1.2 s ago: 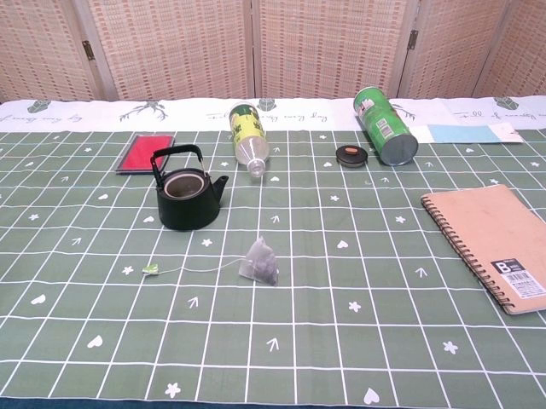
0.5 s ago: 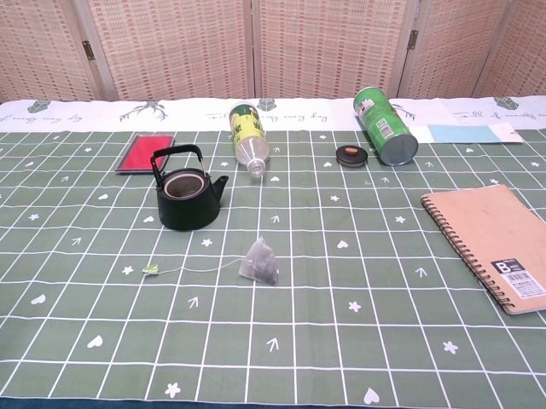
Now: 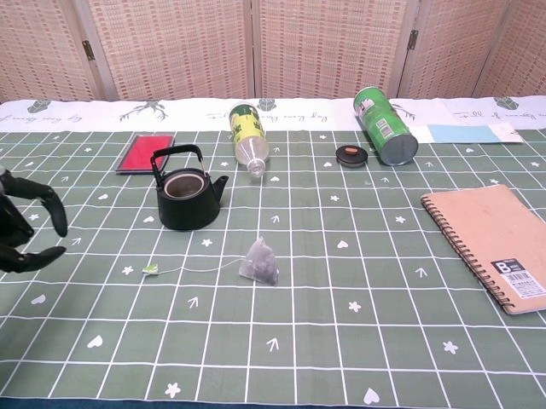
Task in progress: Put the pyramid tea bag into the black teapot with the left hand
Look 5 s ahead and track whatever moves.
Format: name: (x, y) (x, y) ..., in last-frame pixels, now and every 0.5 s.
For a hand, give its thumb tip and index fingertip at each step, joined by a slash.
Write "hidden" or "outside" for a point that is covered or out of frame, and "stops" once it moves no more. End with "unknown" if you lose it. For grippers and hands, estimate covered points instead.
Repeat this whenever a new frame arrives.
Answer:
pyramid tea bag: (258, 263) (258, 263) (258, 263) (258, 263) (257, 262) (255, 261) (256, 262) (246, 254) (175, 185) (184, 156) (188, 156)
robot hand: (63, 249)/(63, 233) (123, 272)/(128, 250) (143, 274)/(147, 255) (153, 277)/(155, 259) (148, 272)/(150, 259) (141, 264)/(145, 259) (149, 230)/(152, 225) (168, 167)/(172, 161) (162, 59)/(167, 57) (153, 29)/(157, 28) (148, 35)/(152, 33)

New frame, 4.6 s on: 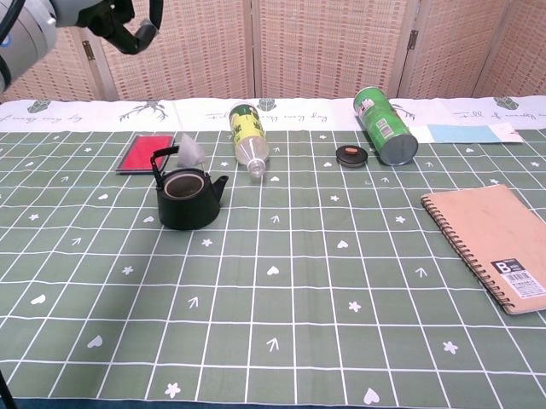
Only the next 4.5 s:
pyramid tea bag: (190, 153) (187, 157) (182, 169) (180, 184) (183, 187) stops
robot hand: (151, 27)/(155, 26) (147, 37)/(152, 35) (135, 58)/(139, 56) (113, 104)/(118, 101) (100, 174)/(105, 170) (91, 238)/(97, 234) (88, 251)/(93, 216) (62, 242)/(68, 160) (2, 237)/(14, 151) outside

